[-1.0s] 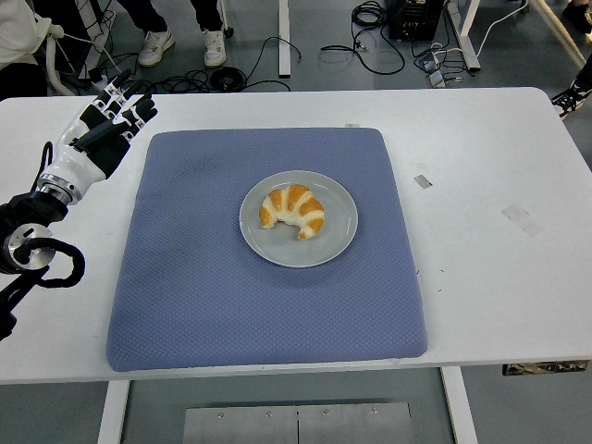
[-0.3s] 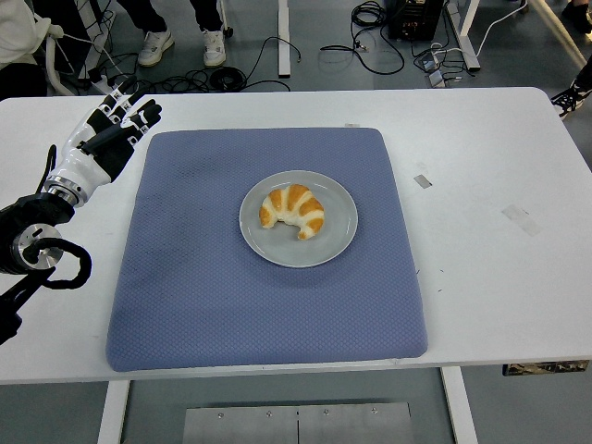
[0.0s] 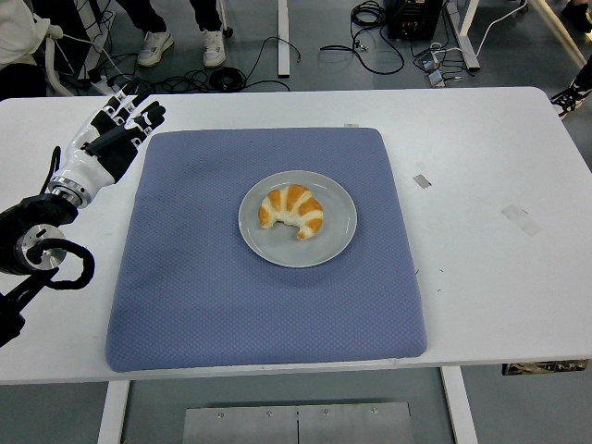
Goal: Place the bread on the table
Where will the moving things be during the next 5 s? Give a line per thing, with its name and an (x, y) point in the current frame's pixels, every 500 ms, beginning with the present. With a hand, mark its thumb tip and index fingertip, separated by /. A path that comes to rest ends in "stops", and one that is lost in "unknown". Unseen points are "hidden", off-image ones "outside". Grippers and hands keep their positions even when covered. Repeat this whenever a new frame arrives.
black and white robot hand: (160, 105)/(139, 80) (160, 105)/(139, 80) (157, 102)/(135, 77) (169, 104)/(147, 69) (220, 138)/(203, 57) (241, 178)/(255, 87) (240, 203)/(276, 125) (245, 224)/(286, 153) (270, 238)/(312, 171) (275, 238)/(310, 190) (281, 212)/(307, 186)

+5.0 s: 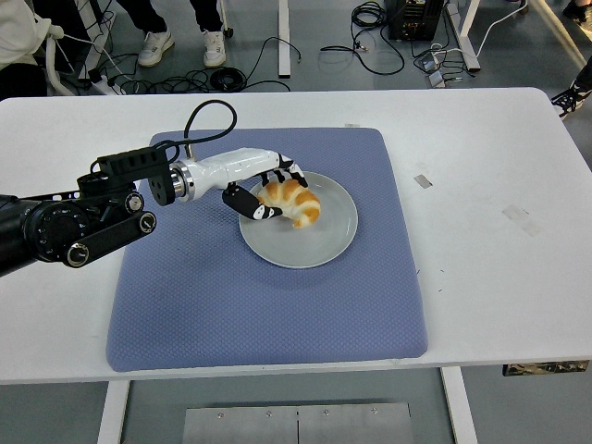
croissant bread: (289, 203) (230, 150) (179, 177) (180, 179) (181, 184) stops
black and white robot hand: (281, 212)/(307, 186) (224, 162)/(245, 132) (174, 189)/(192, 160) (175, 193)/(191, 150) (177, 187)/(187, 117) (181, 134)/(161, 61) (187, 100)/(151, 43) (171, 86)/(138, 35) (174, 80)/(148, 36) (153, 58)/(126, 30) (142, 58)/(117, 39)

